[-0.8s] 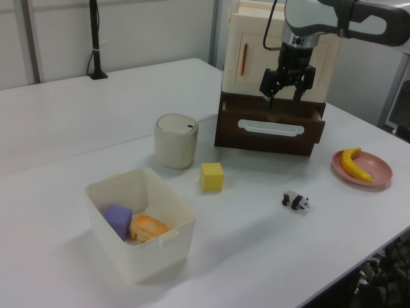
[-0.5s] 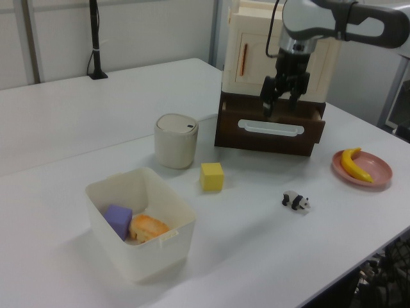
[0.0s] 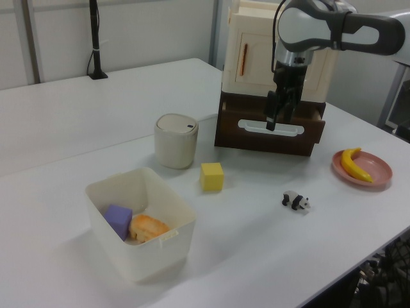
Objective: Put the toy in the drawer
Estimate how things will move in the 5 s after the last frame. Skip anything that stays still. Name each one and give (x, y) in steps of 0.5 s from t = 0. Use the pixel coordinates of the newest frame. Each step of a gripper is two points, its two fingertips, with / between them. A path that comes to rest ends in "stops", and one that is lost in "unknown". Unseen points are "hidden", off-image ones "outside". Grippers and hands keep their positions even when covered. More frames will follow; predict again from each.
black and white toy panda: (296, 201) (296, 201) (296, 201) (296, 201) (296, 201) (296, 200) (289, 189) (262, 153) (259, 123) (274, 101) (279, 97)
gripper: (287, 121)/(271, 130) (291, 128)/(274, 136) (302, 148)/(282, 156) (308, 175)/(288, 185) (307, 184)/(288, 196) (305, 196)/(292, 206) (300, 192)/(292, 198) (263, 154)/(253, 158) (262, 119)/(252, 121) (278, 96)/(268, 96) (282, 95)/(272, 97)

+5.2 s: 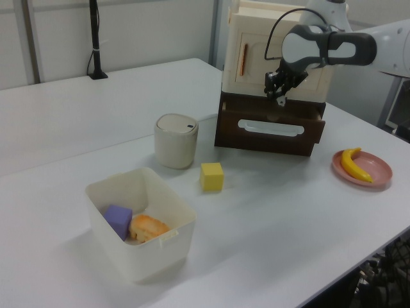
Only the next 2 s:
black and white toy panda: (277, 98) (277, 101) (272, 120) stops
gripper: (280, 96)/(270, 97) (281, 97)/(270, 99) (286, 94)/(267, 98) (289, 101)/(265, 105) (287, 109)/(261, 112)

